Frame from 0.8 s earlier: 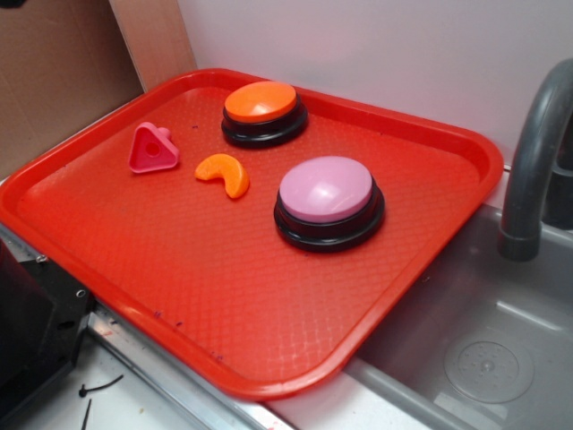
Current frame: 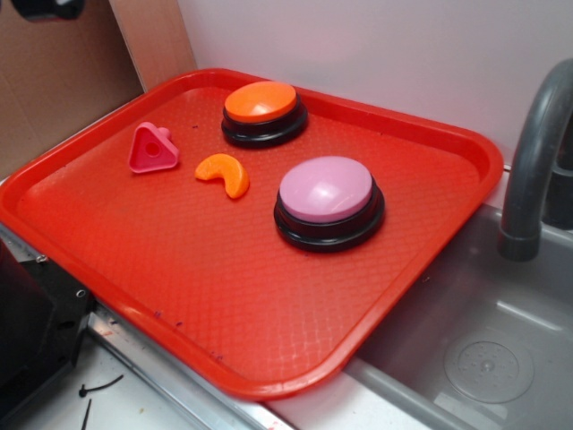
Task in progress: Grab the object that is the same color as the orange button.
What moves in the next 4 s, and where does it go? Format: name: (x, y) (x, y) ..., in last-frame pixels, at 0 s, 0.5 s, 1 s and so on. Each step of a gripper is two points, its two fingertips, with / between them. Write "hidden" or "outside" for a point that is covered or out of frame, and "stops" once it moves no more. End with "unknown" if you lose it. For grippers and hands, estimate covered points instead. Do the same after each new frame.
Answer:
orange toy fruit slice: (225, 173) (225, 173) (225, 173) (225, 173) (225, 173) (231, 172) (235, 171) (215, 157) (149, 107)
robot's right gripper: outside/(47, 15) (44, 71)/(125, 41) (132, 118)/(198, 77) (190, 169)/(250, 136) (198, 189)/(257, 159) (215, 192)/(260, 171) (223, 191)/(256, 176) (207, 175)/(245, 165) (133, 119)/(174, 114)

